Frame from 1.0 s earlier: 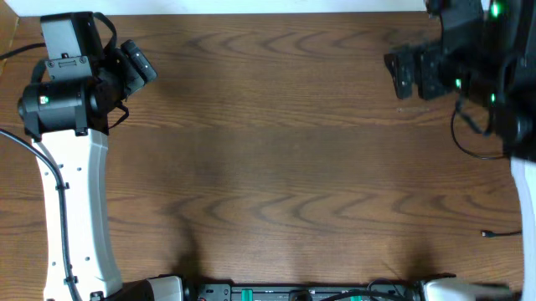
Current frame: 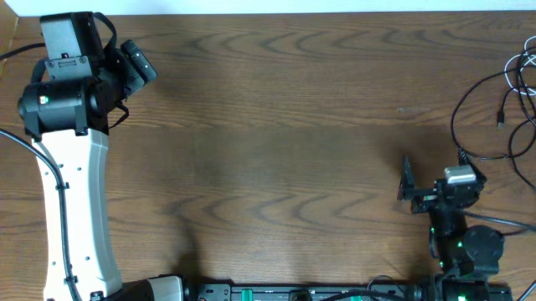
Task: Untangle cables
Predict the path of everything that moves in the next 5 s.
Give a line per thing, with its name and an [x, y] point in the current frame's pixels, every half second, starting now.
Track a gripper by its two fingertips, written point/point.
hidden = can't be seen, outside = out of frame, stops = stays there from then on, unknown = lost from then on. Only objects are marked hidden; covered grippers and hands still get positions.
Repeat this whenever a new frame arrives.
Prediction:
robot's left gripper: [98, 89]/[141, 62] [98, 89]/[141, 62] [98, 89]/[141, 62] [96, 90]/[139, 65] [90, 93]/[135, 67] [113, 128]/[155, 109] [140, 163]/[182, 157] [146, 171]/[190, 168] stops
robot's right gripper: [404, 157]/[456, 151] [398, 170]/[446, 164] stops

